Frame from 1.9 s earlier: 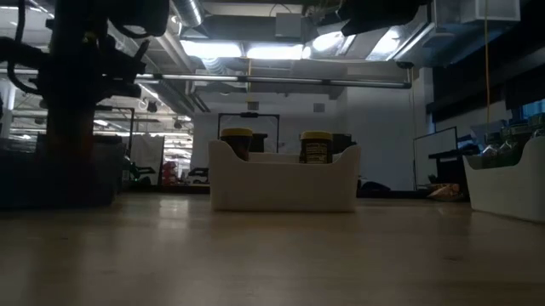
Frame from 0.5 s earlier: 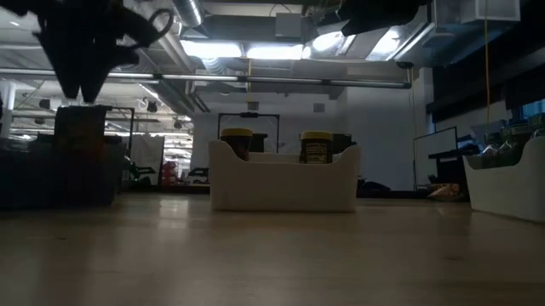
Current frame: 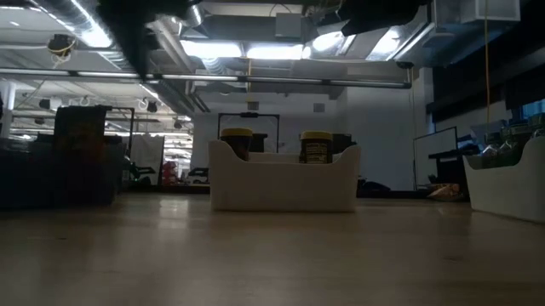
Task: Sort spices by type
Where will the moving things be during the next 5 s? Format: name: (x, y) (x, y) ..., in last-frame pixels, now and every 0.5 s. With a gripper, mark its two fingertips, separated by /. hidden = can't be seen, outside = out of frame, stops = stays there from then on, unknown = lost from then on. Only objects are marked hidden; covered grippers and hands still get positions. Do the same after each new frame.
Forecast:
robot's left gripper: (146, 84)/(141, 77) (181, 83)/(176, 76) (168, 46)/(147, 8) outside outside outside stops
robot's right gripper: (339, 20)/(343, 35) (339, 20)/(344, 35) (340, 21)/(344, 35) (340, 21)/(343, 35) (340, 24)/(342, 32) (333, 15)/(336, 20) (333, 15)/(336, 19) (327, 24)/(329, 30) stops

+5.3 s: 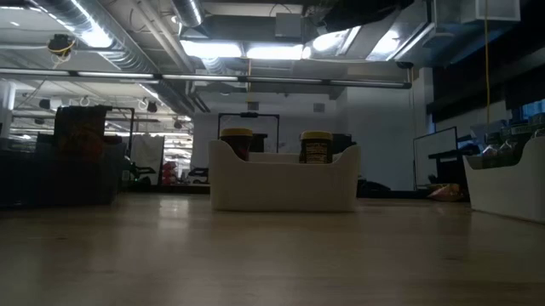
spice jar with yellow lid: hidden hidden hidden hidden (138, 99) (246, 66) (269, 62) (271, 67) (253, 103) (247, 119) (242, 135)
robot's left gripper: outside outside outside (12, 97)/outside (146, 79)/(120, 62) (244, 40)/(235, 21) (265, 37)/(260, 20) (275, 42)/(274, 30) (257, 76)/(257, 72) (251, 97)/(252, 95) (243, 124)/(243, 125)
robot's right gripper: (326, 25)/(328, 31) (325, 22)/(329, 33) (325, 27)/(326, 41) (330, 9)/(325, 25) (311, 41)/(309, 47) (292, 69)/(291, 71) (299, 83)/(299, 85) (313, 97)/(313, 97) (330, 98)/(330, 98) stops

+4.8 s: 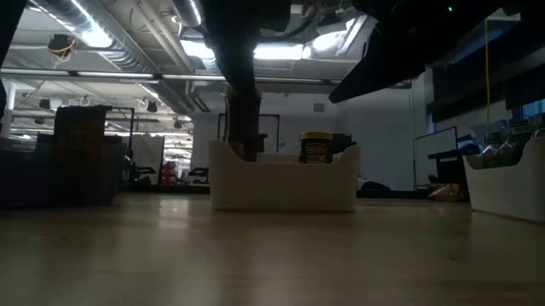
spice jar with yellow lid: (244, 129) (239, 143) (234, 157) (233, 161) stops
robot's left gripper: (249, 104)/(250, 103) (240, 131)/(240, 132) (238, 131)/(239, 132) (237, 131)/(241, 131) (239, 97)/(245, 91) (212, 36)/(215, 28) (187, 54)/(194, 53) (173, 70)/(187, 76) (145, 87)/(161, 96) (123, 110)/(139, 122) (114, 124)/(130, 137)
robot's right gripper: (332, 100)/(332, 101) (333, 101)/(332, 102) (333, 101)/(332, 102) (333, 101)/(332, 102) (332, 101)/(332, 102) (332, 101)/(332, 102) (323, 90)/(323, 91) (308, 111)/(309, 110) (298, 110)/(299, 110) (297, 110)/(298, 110) (302, 120)/(302, 119)

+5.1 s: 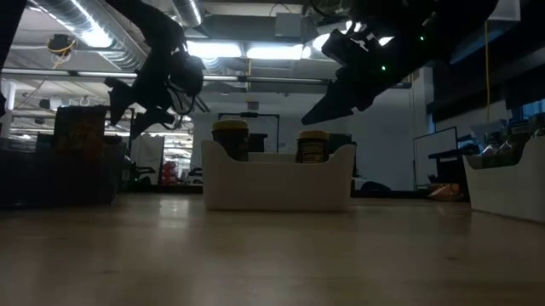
robot's left gripper: (113, 125)/(129, 138) (108, 128)/(126, 140) (103, 132)/(119, 146) (103, 139)/(118, 153) (103, 146)/(118, 161) (107, 148)/(121, 161) (115, 148)/(128, 162) (122, 148)/(135, 162) (127, 140)/(140, 153) (122, 137)/(135, 149) (117, 163)/(132, 170)

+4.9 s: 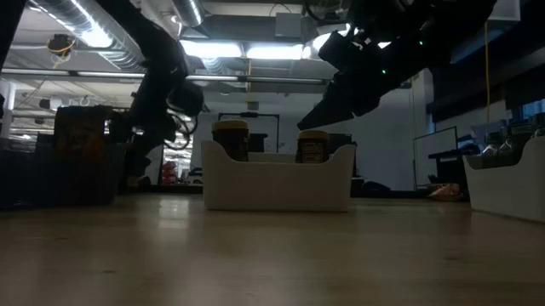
spice jar with yellow lid: (129, 168) (132, 168) (137, 160) (164, 125) (204, 98) (245, 71) (258, 90) (264, 122) (267, 147) (267, 163) (268, 166)
robot's left gripper: (116, 158)/(131, 166) (122, 167)/(137, 174) (127, 164)/(136, 169) (156, 124)/(166, 126) (202, 80)/(211, 73) (249, 71)/(253, 59) (266, 85)/(270, 76) (261, 128)/(263, 123) (261, 152)/(263, 150) (265, 165)/(267, 164) (265, 165)/(268, 164)
robot's right gripper: (299, 127)/(299, 127) (299, 127)/(299, 127) (304, 126)/(304, 126) (329, 97)/(328, 98) (333, 99)/(332, 100) (319, 77)/(319, 79) (342, 111)/(341, 112) (355, 126)/(354, 126) stops

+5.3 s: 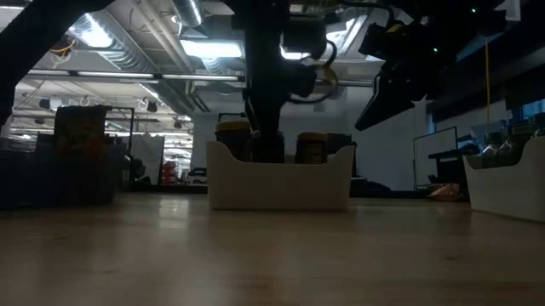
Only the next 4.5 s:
robot's left gripper: (265, 149)/(269, 146) (266, 86)/(268, 80) (217, 49)/(217, 37) (174, 61)/(165, 46) (182, 35)/(168, 21) (175, 8)/outside (173, 3)/outside stops
robot's right gripper: (357, 128)/(357, 128) (357, 128)/(357, 128) (335, 105)/(336, 105) (315, 34)/(316, 37) outside outside outside outside outside outside

